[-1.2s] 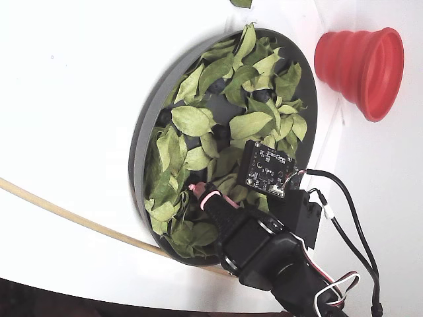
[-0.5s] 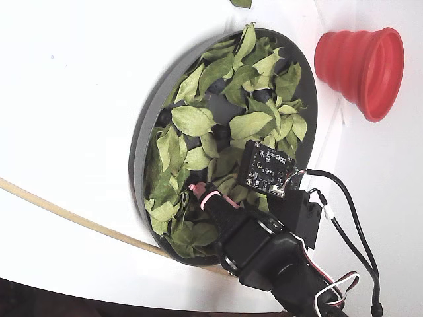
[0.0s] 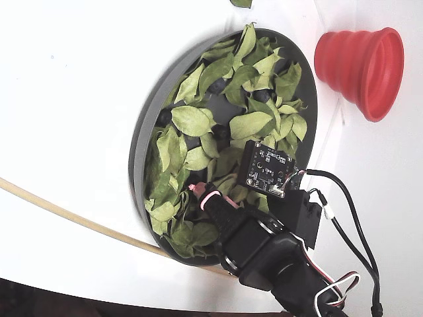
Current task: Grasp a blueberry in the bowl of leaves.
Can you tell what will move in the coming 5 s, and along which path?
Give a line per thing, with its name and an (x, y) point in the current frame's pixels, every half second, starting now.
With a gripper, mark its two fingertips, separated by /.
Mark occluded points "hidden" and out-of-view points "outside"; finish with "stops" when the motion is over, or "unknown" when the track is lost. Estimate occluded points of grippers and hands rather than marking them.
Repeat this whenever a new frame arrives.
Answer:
black gripper with pink tips: (190, 187)/(200, 191) (196, 185)/(206, 189) (197, 179)/(206, 184) (196, 176)/(204, 181) (194, 175)/(203, 180) (184, 177)/(193, 180) (183, 169)/(192, 172) (182, 165)/(191, 166) (176, 165)/(185, 162) stops

